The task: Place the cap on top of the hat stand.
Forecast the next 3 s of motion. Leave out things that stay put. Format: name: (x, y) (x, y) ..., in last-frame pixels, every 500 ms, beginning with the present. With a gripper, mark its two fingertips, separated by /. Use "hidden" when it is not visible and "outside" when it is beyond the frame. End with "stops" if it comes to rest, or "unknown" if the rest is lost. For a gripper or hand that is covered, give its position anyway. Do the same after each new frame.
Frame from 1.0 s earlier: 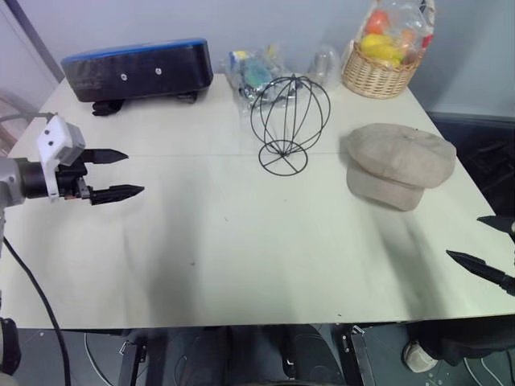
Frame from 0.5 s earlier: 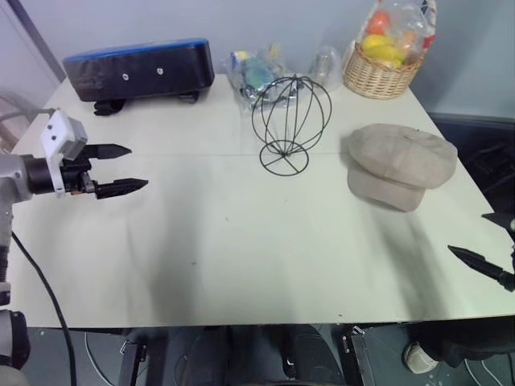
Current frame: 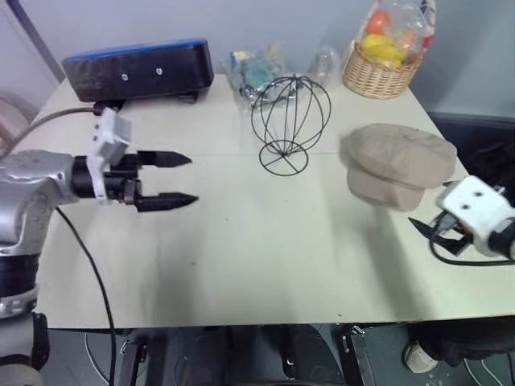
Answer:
beige cap: (401, 165) (401, 165) (373, 114) (339, 50) (295, 88) (270, 117) (282, 121)
left gripper: (192, 161)/(199, 198) (220, 178)/(224, 217) (208, 161)/(218, 197) (193, 141)/(208, 173) (176, 129)/(196, 159) (182, 127)/(200, 159) (192, 131)/(208, 164)
right gripper: (443, 184)/(408, 218) (394, 181)/(361, 214) (369, 127)/(346, 150) (338, 64)/(330, 77) (311, 105)/(308, 113) (282, 149)/(282, 157) (297, 146)/(289, 181)

